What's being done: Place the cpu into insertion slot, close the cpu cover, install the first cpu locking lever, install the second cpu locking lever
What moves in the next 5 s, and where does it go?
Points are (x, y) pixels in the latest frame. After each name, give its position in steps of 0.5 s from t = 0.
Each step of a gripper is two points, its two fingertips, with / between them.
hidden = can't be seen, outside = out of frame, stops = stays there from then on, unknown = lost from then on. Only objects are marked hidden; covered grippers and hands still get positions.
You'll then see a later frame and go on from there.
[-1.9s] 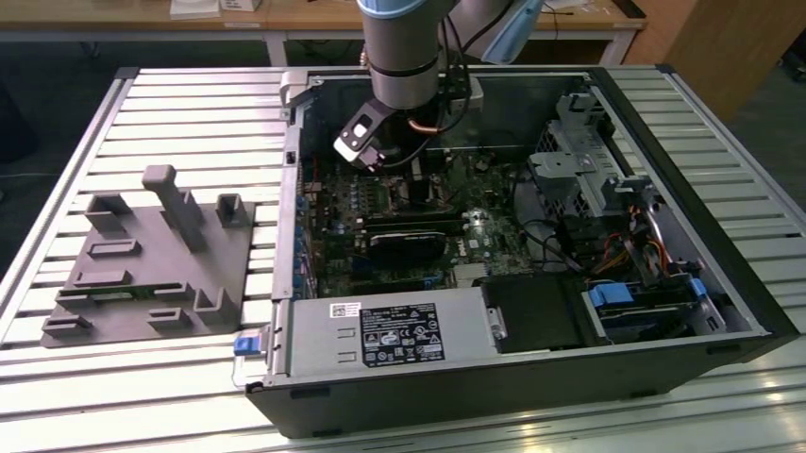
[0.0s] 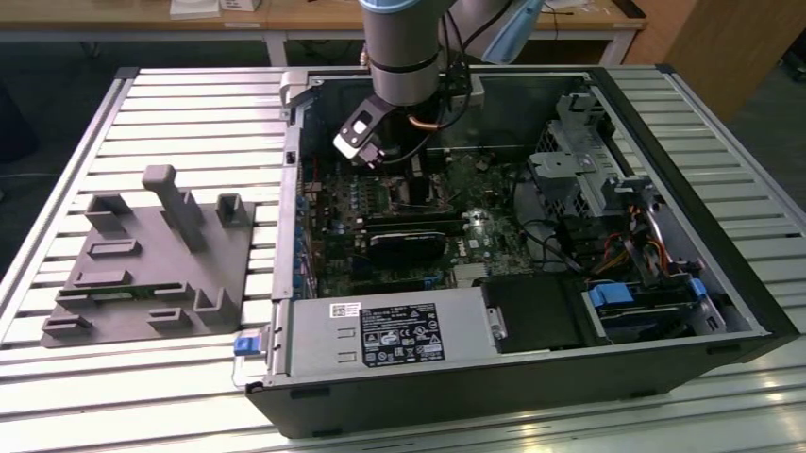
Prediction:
gripper: (419, 211)/(414, 185) (419, 206)/(414, 181) (419, 205)/(415, 180) (419, 205)/(415, 180) (419, 201)/(416, 185) (418, 197)/(416, 190) stops

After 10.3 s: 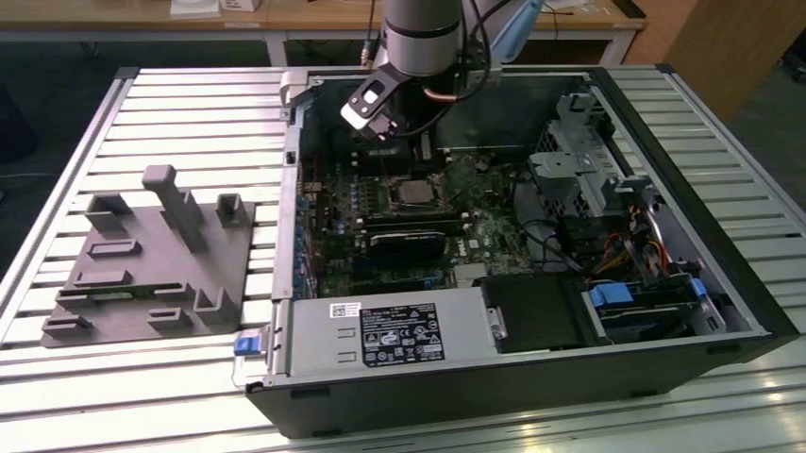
gripper: (419, 184)/(419, 184) (420, 179)/(420, 179) (420, 179)/(420, 179) (420, 179)/(420, 179) (420, 178)/(420, 178) (421, 175)/(420, 175) (421, 171)/(421, 171) stops

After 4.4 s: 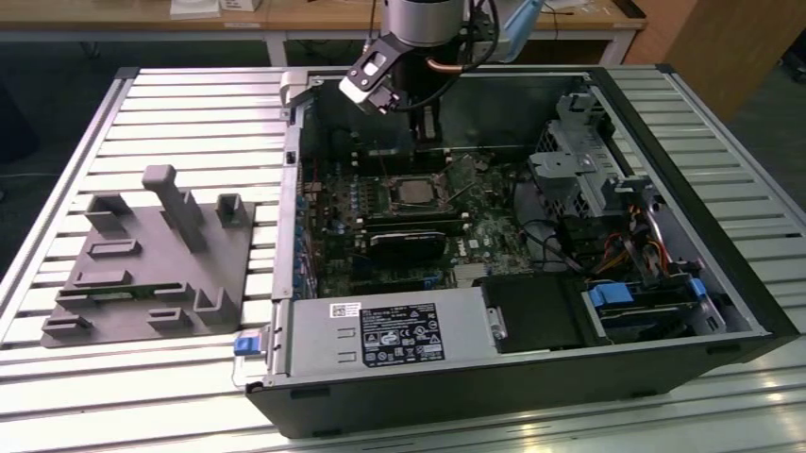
gripper: (422, 167)/(422, 167) (424, 167)/(424, 167) (427, 167)/(427, 167) (430, 167)/(430, 167) (434, 167)/(434, 166) (439, 167)/(439, 166) (444, 166)/(444, 166) (449, 166)/(448, 166) (453, 166)/(453, 165) (457, 166)/(457, 165) (461, 165)/(461, 165)

